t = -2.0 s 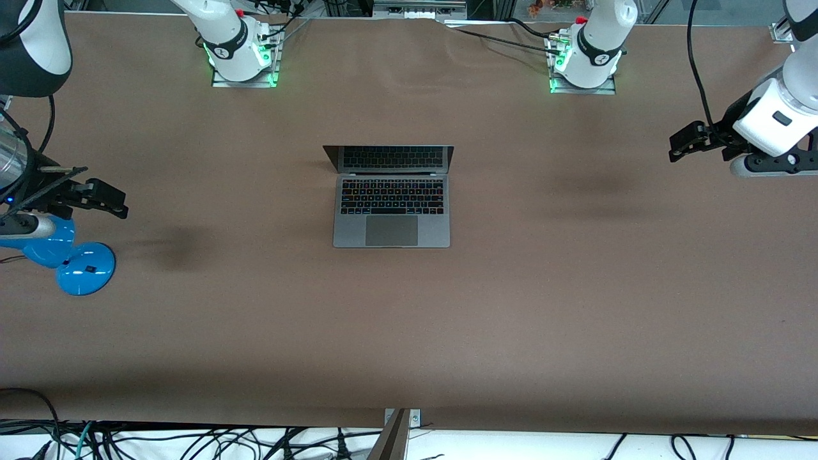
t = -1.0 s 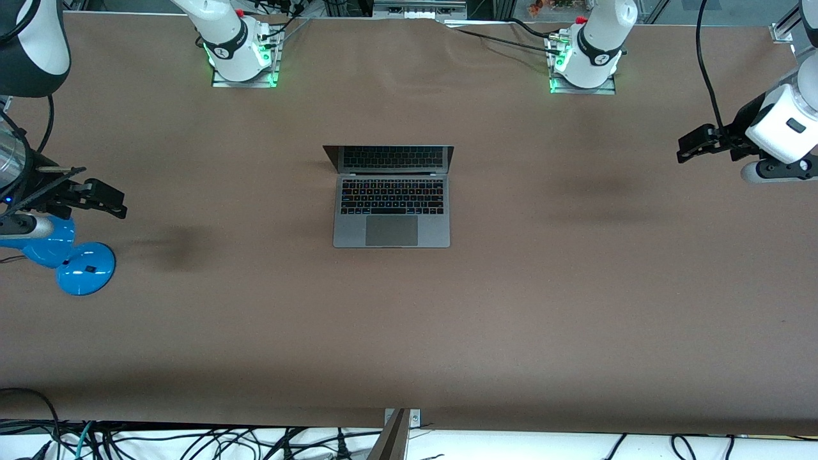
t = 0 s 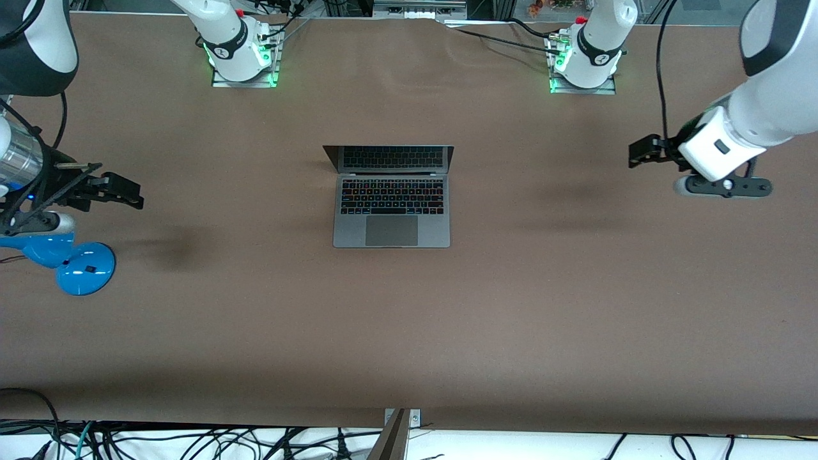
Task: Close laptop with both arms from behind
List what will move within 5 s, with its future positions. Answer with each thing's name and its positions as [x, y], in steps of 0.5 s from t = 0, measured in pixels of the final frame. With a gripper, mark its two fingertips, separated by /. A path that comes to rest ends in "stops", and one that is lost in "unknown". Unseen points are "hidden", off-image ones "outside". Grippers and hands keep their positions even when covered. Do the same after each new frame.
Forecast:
robot's left gripper: [633, 164]/[680, 166] [576, 155]/[622, 156] [549, 159]/[586, 159] [524, 143]/[528, 142] [501, 135]/[502, 135] [480, 133]/[481, 133] [452, 134]/[453, 134] [449, 137]/[449, 137] [445, 142]/[445, 141] [442, 144]/[442, 144] [440, 147]/[441, 147]
robot's right gripper: [92, 207]/[140, 205] [147, 202]/[185, 197] [217, 188]/[226, 186] [283, 159]/[283, 159] [325, 147]/[326, 147] [331, 151]/[332, 151] [333, 149]/[333, 149] [329, 141]/[329, 141] stops

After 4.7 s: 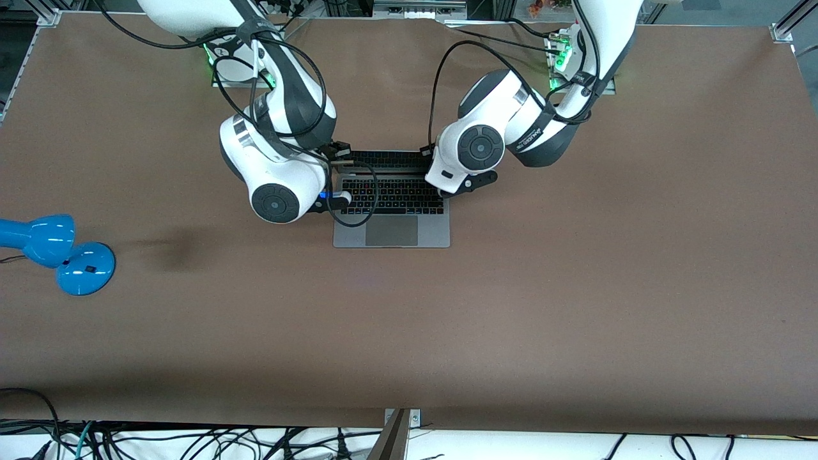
robot's left gripper: [441, 145]/[442, 145] [440, 147]/[440, 147] [439, 149]/[440, 149] [439, 152]/[440, 151] [441, 160]/[441, 160] [444, 168]/[444, 168] [441, 174]/[441, 174] [439, 185]/[439, 185] [434, 192]/[434, 192] stops
robot's right gripper: [330, 143]/[330, 143] [330, 141]/[331, 141] [333, 146]/[333, 146] [333, 150]/[333, 150] [334, 158]/[335, 158] [333, 168]/[333, 168] [334, 174]/[334, 174] [335, 183]/[336, 183] [335, 192]/[336, 192] [334, 199]/[334, 199] [332, 205]/[333, 205]

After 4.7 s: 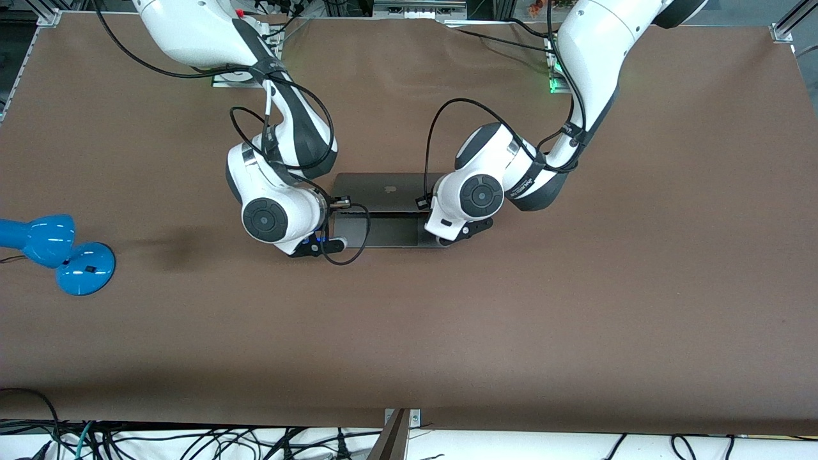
robot's left gripper: [434, 195]/[434, 195] [433, 198]/[433, 198] [432, 201]/[432, 200] [432, 203]/[432, 202] [434, 205]/[434, 205] [433, 209]/[433, 209] [432, 210]/[432, 210] stops
robot's right gripper: [333, 202]/[333, 202] [332, 207]/[333, 207] [332, 215]/[333, 215] [334, 222]/[334, 222] [334, 226]/[334, 226] [335, 231]/[336, 231] [337, 234]/[337, 234] [336, 239]/[336, 239] [338, 244]/[338, 244] stops

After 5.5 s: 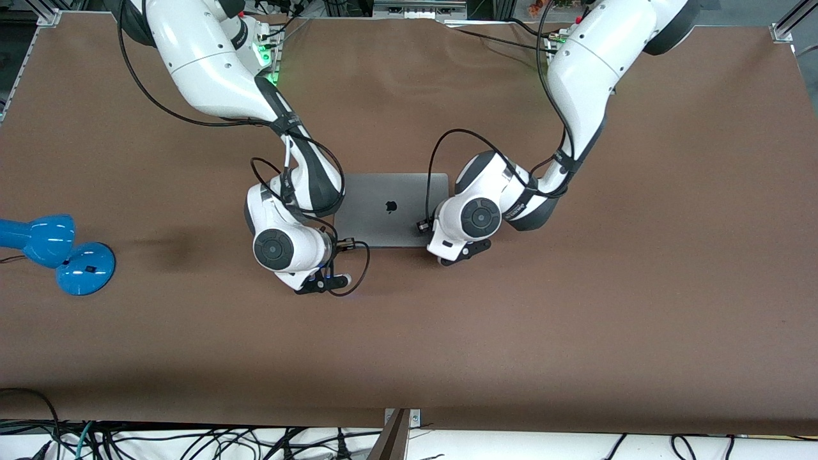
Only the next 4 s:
robot's left gripper: [432, 220]/[437, 218] [458, 208]/[489, 202] [541, 175]/[586, 168] [605, 159]/[654, 157] [650, 158]/[698, 161] [656, 142]/[706, 144] [672, 138]/[723, 137] [675, 143]/[726, 145] [669, 139]/[719, 142]
robot's right gripper: [339, 247]/[340, 247] [296, 263]/[318, 260] [203, 265]/[245, 265] [129, 247]/[177, 250] [84, 233]/[136, 235] [76, 216]/[128, 218] [77, 205]/[128, 207] [79, 201]/[130, 203] [80, 192]/[131, 194]

